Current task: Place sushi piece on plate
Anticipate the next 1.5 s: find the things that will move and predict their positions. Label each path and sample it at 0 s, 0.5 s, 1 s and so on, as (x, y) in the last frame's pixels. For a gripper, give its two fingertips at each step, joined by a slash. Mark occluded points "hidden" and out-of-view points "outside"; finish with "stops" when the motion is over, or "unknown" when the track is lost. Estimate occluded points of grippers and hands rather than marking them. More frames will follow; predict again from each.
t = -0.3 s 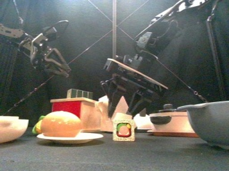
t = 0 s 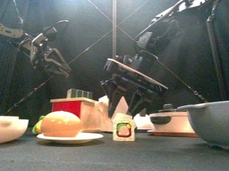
tan wooden block: (122, 119) (125, 93) (150, 82) (177, 94)
right gripper: (110, 117)/(128, 116) (114, 91)/(132, 91) (139, 81)/(157, 81) (166, 94)/(182, 92)

